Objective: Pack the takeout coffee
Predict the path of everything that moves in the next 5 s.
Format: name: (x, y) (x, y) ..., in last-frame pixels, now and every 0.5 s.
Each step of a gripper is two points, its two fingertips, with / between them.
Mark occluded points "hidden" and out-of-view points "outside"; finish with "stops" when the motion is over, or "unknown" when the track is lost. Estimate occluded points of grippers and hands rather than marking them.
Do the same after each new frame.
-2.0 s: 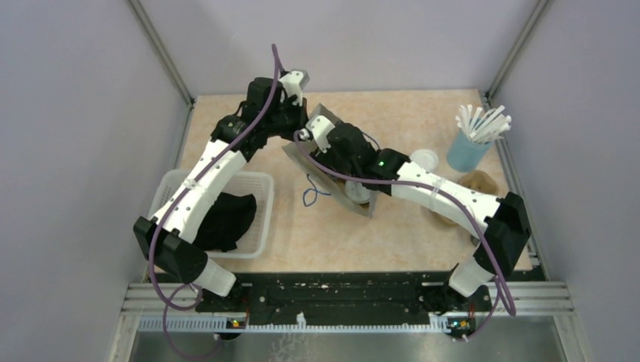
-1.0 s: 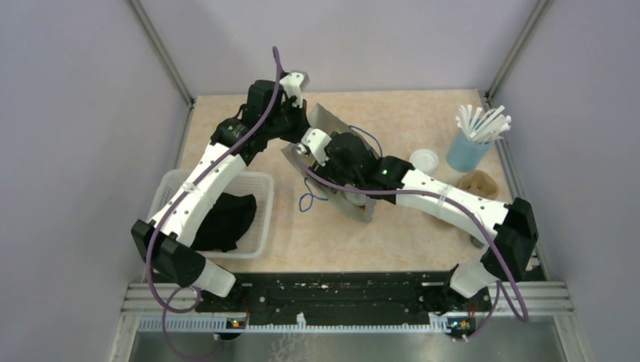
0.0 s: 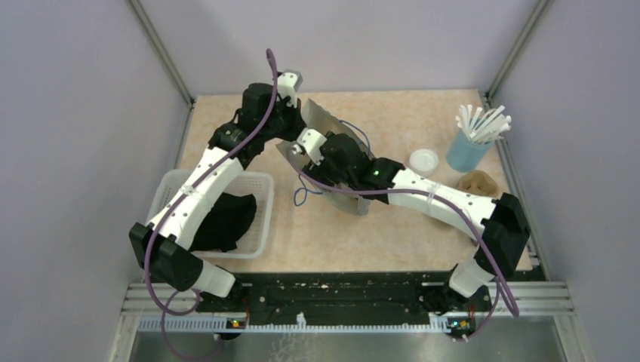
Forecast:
patterned paper bag: (327, 160) (334, 163) (335, 161) (336, 161) (339, 165) (339, 169) (336, 170) stops
robot's left gripper: (306, 126)/(306, 126) (309, 128)/(309, 128) (309, 130)/(309, 130) (308, 133)/(308, 133) (302, 143)/(302, 143) (281, 141)/(294, 143) (250, 123)/(278, 124) (228, 121)/(260, 121) (228, 125)/(259, 124) (231, 130)/(262, 129) (238, 130)/(268, 129)
robot's right gripper: (321, 171)/(335, 151) (333, 163)/(348, 144) (326, 163)/(341, 144) (327, 168)/(341, 149) (325, 183)/(336, 164) (320, 193)/(329, 174) (313, 191)/(322, 172) (311, 191)/(321, 173) (308, 188)/(321, 168) (304, 177)/(322, 155) (306, 163)/(330, 141)

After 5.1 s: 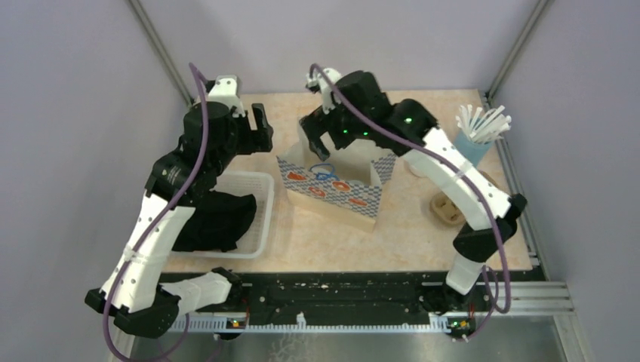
white wrapped straw: (479, 130) (479, 130) (479, 130) (479, 130) (479, 129) (463, 122) (374, 109) hidden hidden hidden hidden
robot's left gripper: (241, 130)/(271, 129) (258, 133)/(289, 136) (261, 139)/(292, 145) (256, 138)/(288, 145) (250, 137)/(283, 143) (247, 129)/(280, 132) (250, 125)/(282, 125) (249, 126)/(281, 126) (257, 128)/(288, 132) (259, 131)/(291, 138) (260, 131)/(292, 139)
robot's right gripper: (311, 147)/(338, 125) (450, 90)/(479, 93) (467, 129)/(476, 133) (472, 131)/(481, 135) (472, 127)/(473, 127) (474, 78)/(474, 79) (377, 84)/(377, 84) (352, 99)/(369, 100) (463, 110)/(476, 114) (458, 127)/(473, 127) (450, 131)/(457, 129)

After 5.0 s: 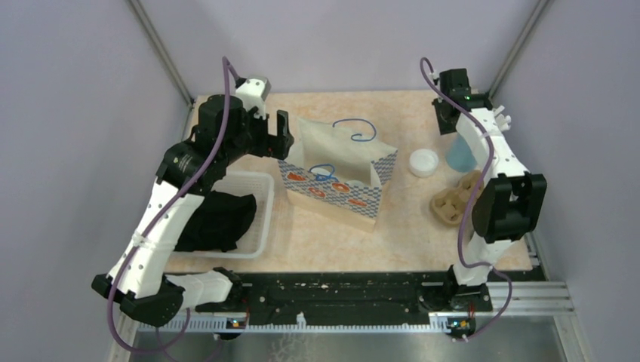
white wrapped straw: hidden hidden hidden hidden hidden hidden hidden (466, 126) (455, 109) (411, 98) (337, 129)
robot's left gripper: (260, 131)/(292, 139) (259, 131)/(291, 138) (260, 131)/(292, 138) (256, 129)/(289, 137) (256, 129)/(288, 137) (256, 129)/(288, 137) (256, 129)/(288, 137) (258, 129)/(290, 137) (262, 124)/(294, 131) (261, 113)/(294, 117) (261, 126)/(292, 125)
robot's right gripper: (450, 131)/(457, 129) (449, 127)/(460, 125) (457, 126)/(467, 123) (457, 131)/(460, 130) (459, 131)/(467, 129) (463, 124)/(469, 123) (461, 122)/(463, 122) (469, 118)/(470, 118) (476, 92)/(476, 92) (436, 77)/(436, 77) (356, 115)/(357, 114)

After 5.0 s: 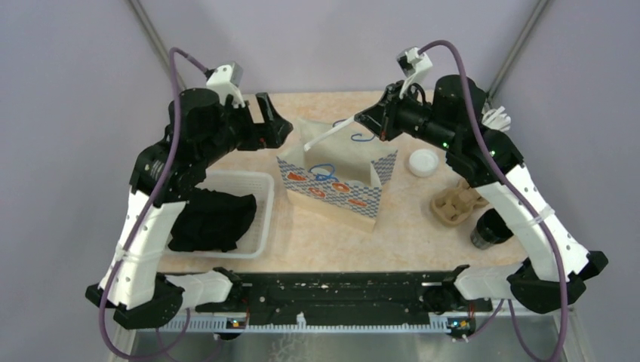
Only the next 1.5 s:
white wrapped straw: (332, 131) (323, 151) hidden hidden
robot's left gripper: (259, 126)/(290, 125) (249, 129)/(280, 125) (217, 87)/(249, 88) (171, 61)/(209, 62)
robot's right gripper: (356, 115)/(357, 115) (345, 159)/(367, 151) (480, 116)/(514, 107) (518, 94)/(551, 96)

